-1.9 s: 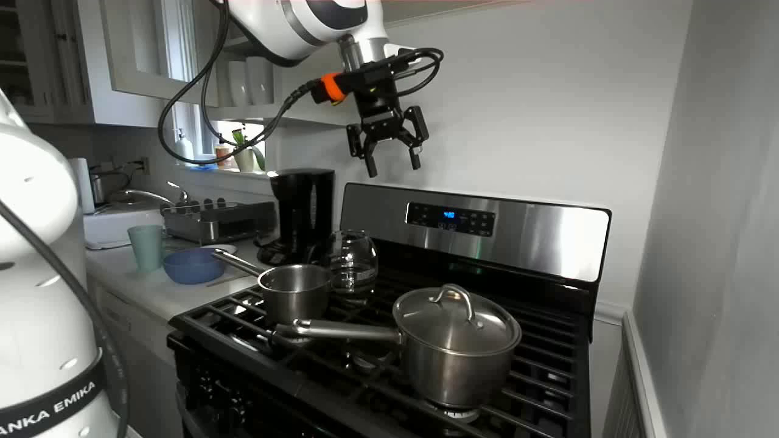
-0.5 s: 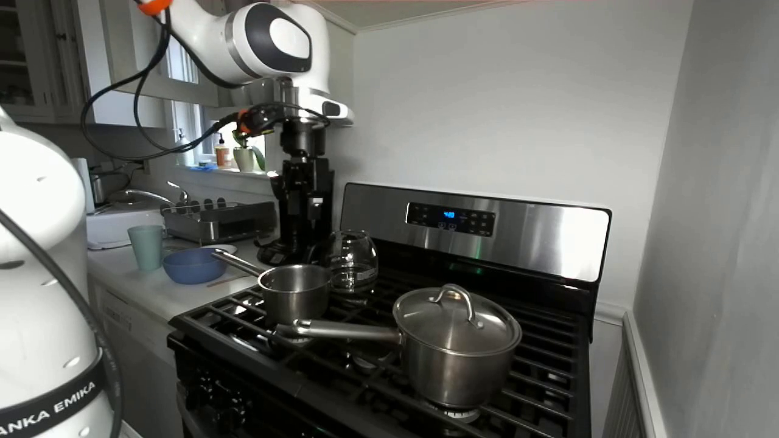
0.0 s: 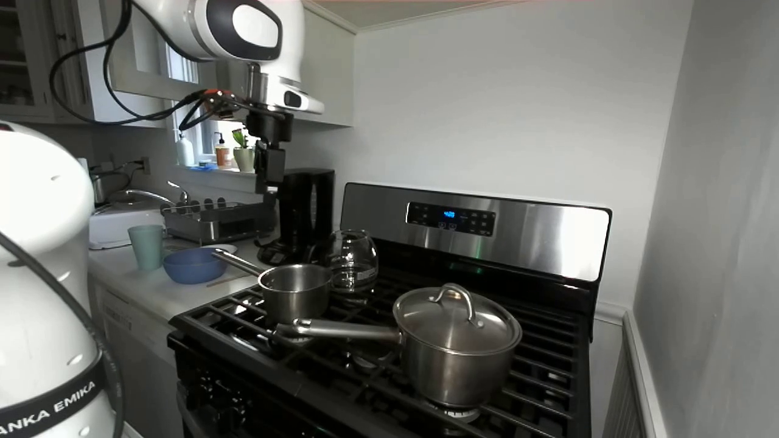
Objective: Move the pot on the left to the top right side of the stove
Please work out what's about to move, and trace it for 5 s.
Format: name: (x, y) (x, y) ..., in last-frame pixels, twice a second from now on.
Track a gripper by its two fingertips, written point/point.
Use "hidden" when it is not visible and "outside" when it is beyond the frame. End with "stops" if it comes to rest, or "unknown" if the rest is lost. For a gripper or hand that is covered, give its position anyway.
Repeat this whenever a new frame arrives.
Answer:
gripper: (271, 205)/(263, 195) (272, 208)/(265, 197) (245, 219)/(251, 207) (241, 238)/(257, 223) (244, 262)/(262, 246) (241, 281)/(260, 267) (251, 285)/(258, 279) (260, 269)/(260, 269) (257, 262)/(257, 262) (249, 272)/(250, 272) (239, 291)/(240, 291)

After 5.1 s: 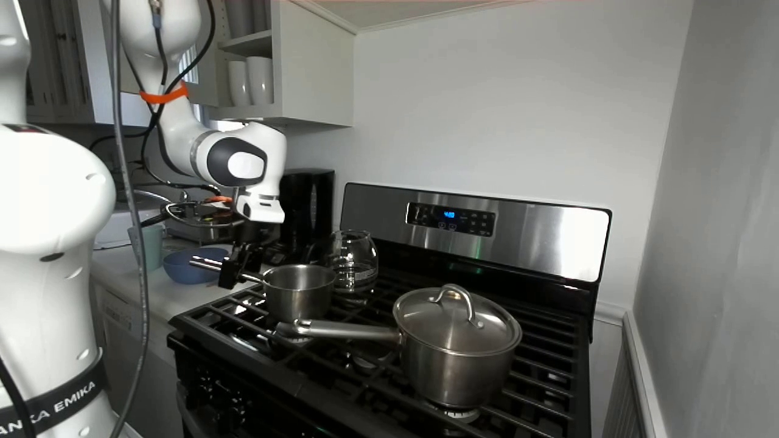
small lidless steel saucepan: (290, 291) (288, 291) (288, 291) (289, 291) (290, 290) (292, 290) (292, 290) (293, 290) (296, 280) stops
gripper: (239, 293)/(239, 293) (237, 302)/(243, 297) (242, 293)/(256, 281) (257, 281)/(269, 267) (259, 282)/(267, 272) (259, 283)/(268, 273) (260, 284)/(267, 277) (261, 284)/(266, 279) (267, 268)/(271, 263) (269, 258)/(273, 253) (263, 263)/(268, 258)

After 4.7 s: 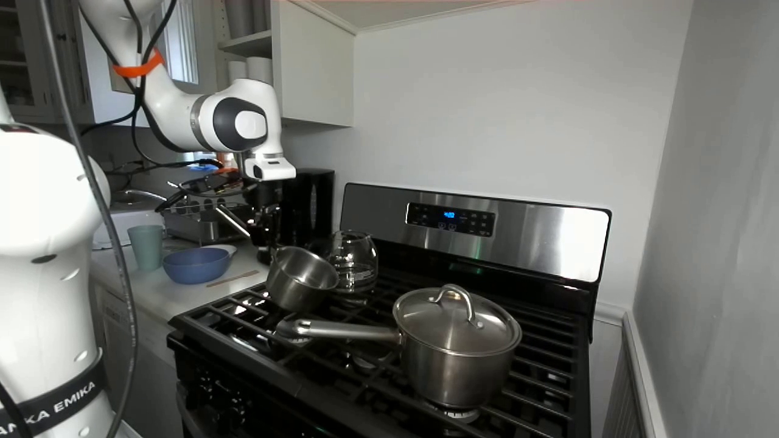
small lidless steel saucepan: (296, 274) (293, 279) (293, 283) (300, 283) (296, 287) (300, 289) (312, 291) (329, 293) (345, 292) (362, 287) (372, 287)
gripper: (268, 259)/(273, 254) (259, 267)/(263, 262) (267, 274)/(270, 269) (271, 272)/(274, 267) (263, 283)/(267, 279) (267, 285)/(271, 280) (280, 287)/(284, 282) (298, 290)/(301, 286) (314, 293)/(313, 289) (335, 279)/(332, 276) (348, 280)/(345, 277)

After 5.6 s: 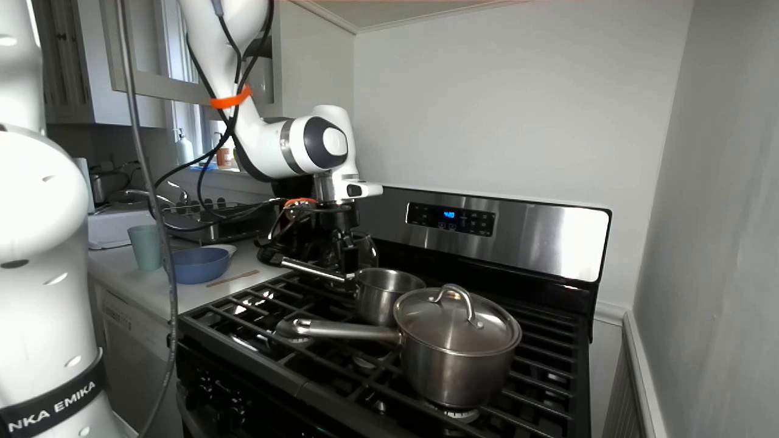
small lidless steel saucepan: (379, 292) (380, 292) (380, 292) (392, 293) (405, 294) (419, 296) (441, 294) (463, 293) (482, 294) (490, 297) (489, 301)
gripper: (352, 289)/(349, 286) (353, 289)/(350, 285) (353, 289)/(350, 285) (355, 290)/(353, 287) (371, 298)/(369, 295) (392, 293)/(389, 290) (414, 289)/(412, 286) (433, 286)/(432, 283) (454, 290)/(454, 286) stops

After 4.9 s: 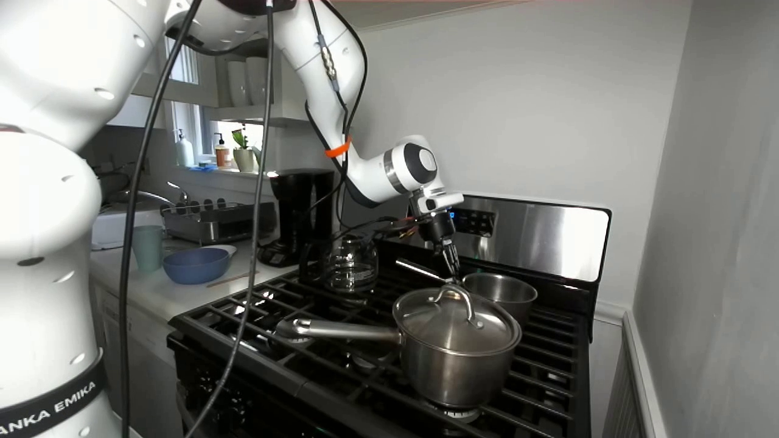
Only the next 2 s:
gripper: (455, 292)/(458, 288) (450, 294)/(456, 288) (438, 273)/(437, 269) (434, 242)/(418, 241) (437, 219)/(403, 224)

